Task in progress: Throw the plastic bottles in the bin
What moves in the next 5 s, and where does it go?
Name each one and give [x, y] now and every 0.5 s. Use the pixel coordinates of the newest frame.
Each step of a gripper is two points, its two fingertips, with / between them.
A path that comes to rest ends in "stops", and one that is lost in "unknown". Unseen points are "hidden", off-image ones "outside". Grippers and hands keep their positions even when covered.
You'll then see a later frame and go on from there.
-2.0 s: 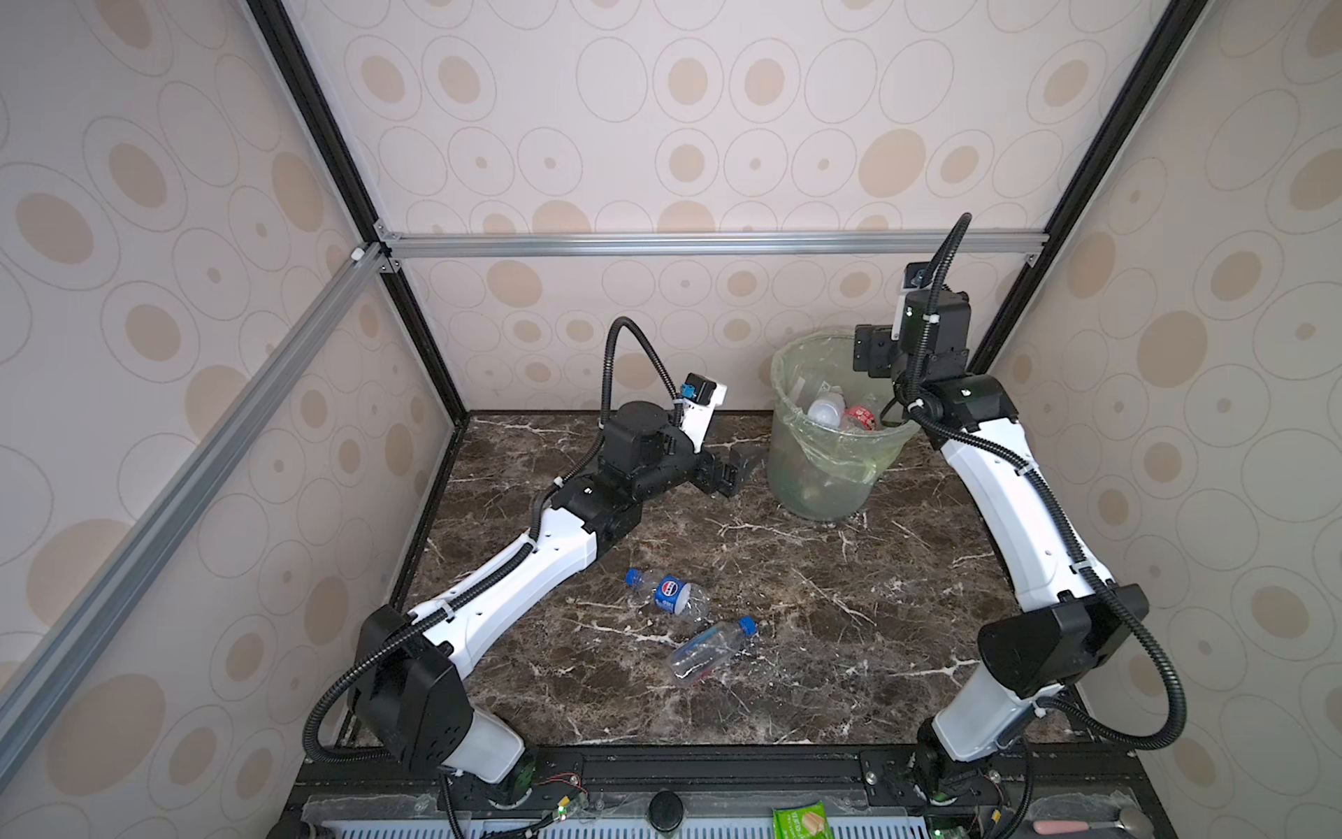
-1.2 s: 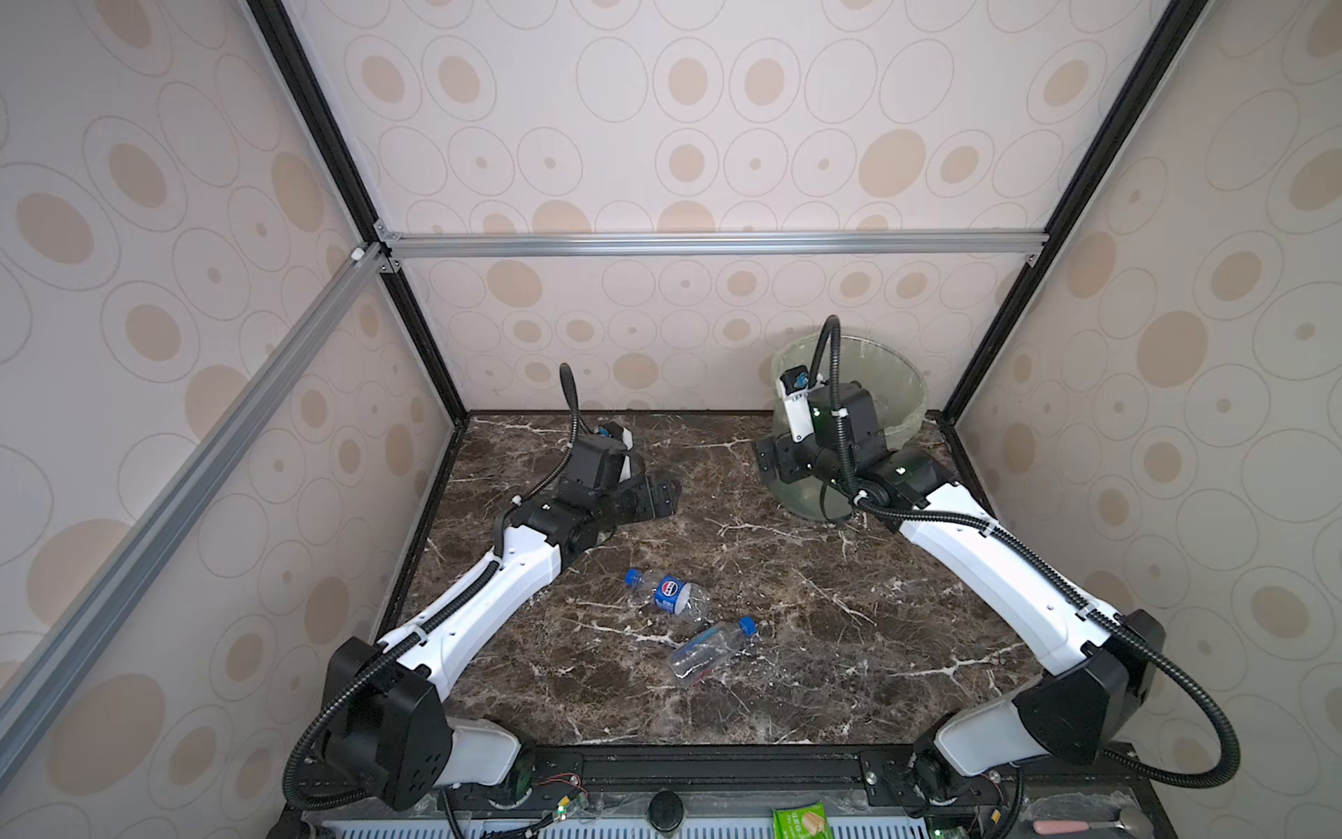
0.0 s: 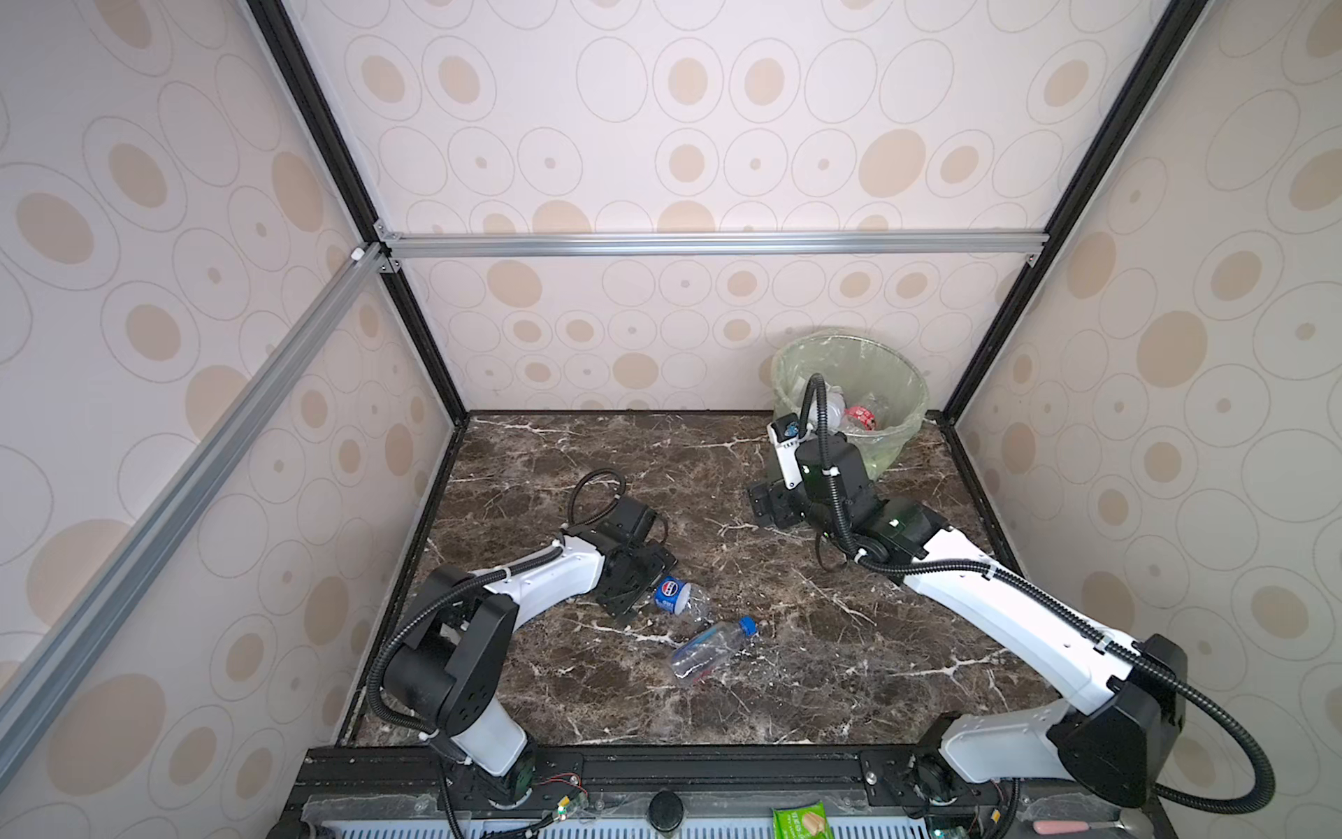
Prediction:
Pepsi-labelled plastic bottle: [669, 594] [677, 588] [680, 566] [684, 497] [699, 449] [709, 430] [712, 424] [740, 407] [852, 325] [874, 370] [856, 378]
robot's left gripper: [637, 613]/[672, 572] [656, 599]/[680, 568] [659, 577]/[677, 555] [665, 479]/[683, 461] [684, 438]/[702, 420] [699, 423]/[717, 405] [697, 417]/[718, 395] [676, 423]/[706, 388] [670, 388]/[704, 360] [689, 384]/[727, 365] [690, 402]/[731, 384]
robot's right gripper: [750, 485]/[805, 463] [751, 483]/[807, 461] [751, 487]/[806, 464] [729, 492]/[778, 468] [721, 477]/[763, 460] [704, 461]/[741, 448] [700, 449]/[724, 440] [718, 445]/[741, 439] [814, 365]/[847, 361] [882, 340]/[938, 339] [879, 362]/[949, 362]

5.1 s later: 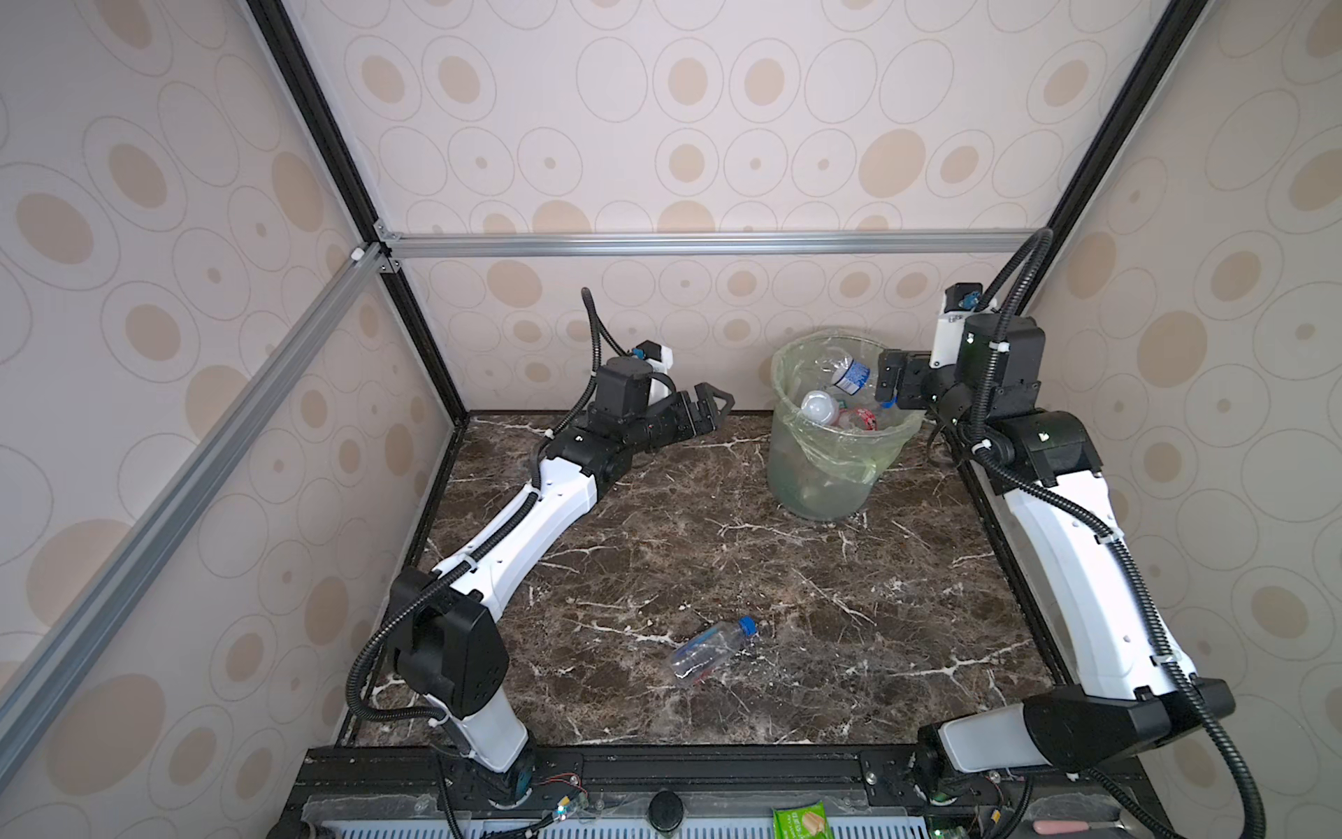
clear bottle with blue cap: [713, 648] [713, 648] [713, 648] [713, 648] [711, 647] [720, 577] [730, 490] [749, 448] [757, 434] [763, 428] [793, 403]
robot's left gripper: [690, 416]/[733, 402] [695, 484]/[745, 484] [692, 566]/[743, 584] [697, 611]/[743, 646] [691, 629]/[728, 659] [697, 627]/[719, 644] [717, 483]/[744, 492] [735, 436]/[763, 446] [746, 428]/[773, 437] [748, 426]/[779, 437] [738, 418]/[788, 435]
robot's right gripper: [881, 359]/[951, 359] [822, 428]/[882, 423] [818, 480]/[876, 474] [829, 491]/[889, 486] [829, 493]/[889, 488] [827, 495]/[887, 490] [803, 474]/[857, 475] [775, 383]/[816, 393] [763, 389]/[792, 398] [761, 388]/[773, 392] [790, 352]/[805, 355]

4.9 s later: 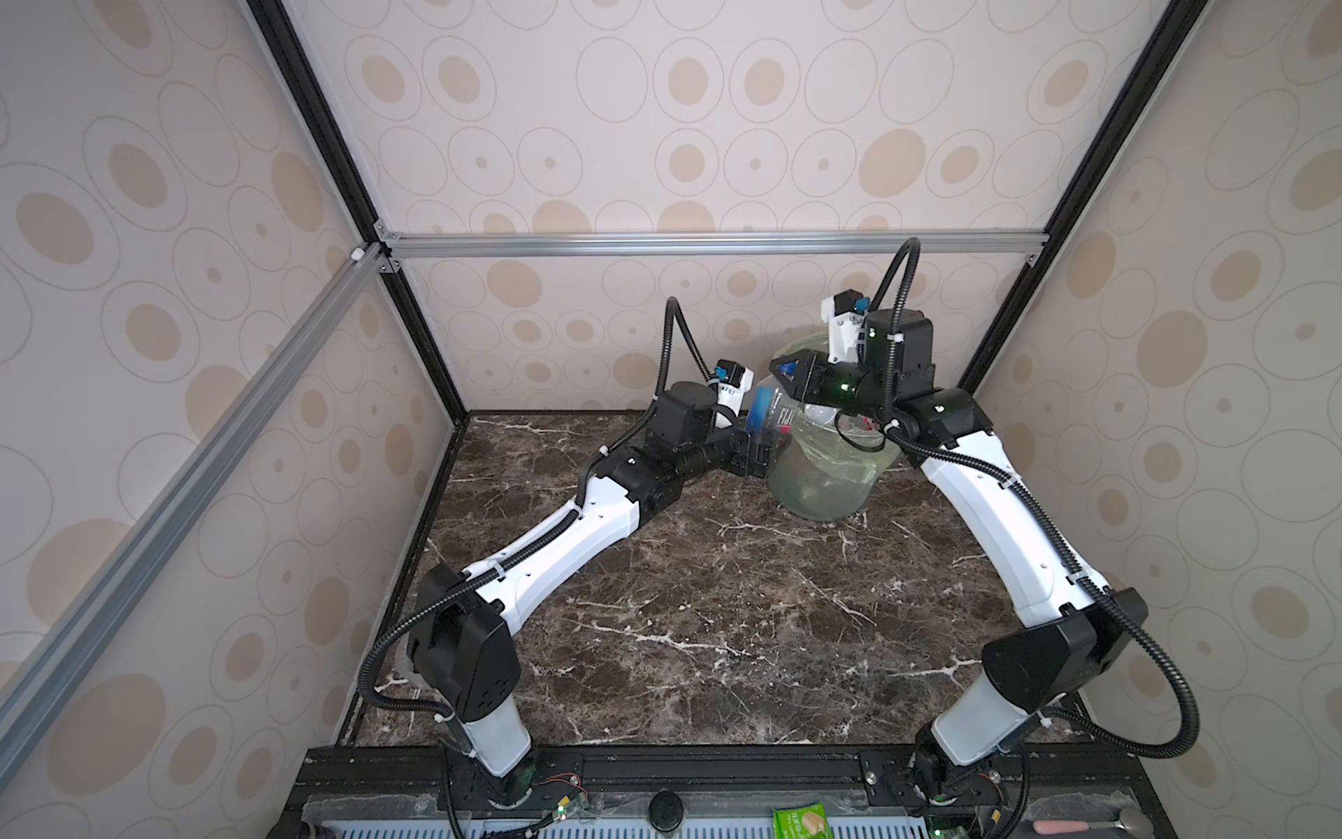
clear bottle with blue cap: [770, 417] [867, 358] [924, 343] [862, 411] stops
robot's left gripper: [738, 422]/[789, 438] [735, 407]/[787, 425] [734, 414]/[785, 432] [731, 423]/[781, 442] [728, 421]/[779, 439] [618, 398]/[678, 407] [514, 499]/[572, 490] [494, 526]/[549, 515] stops
robot's right gripper: [774, 365]/[788, 368] [873, 309]/[894, 310] [926, 267]/[952, 268] [842, 357]/[893, 345] [862, 335]/[933, 327] [875, 420]/[942, 420] [891, 518]/[953, 528] [881, 538]/[938, 549] [868, 534]/[923, 541] [859, 523]/[913, 527] [858, 526]/[911, 530]

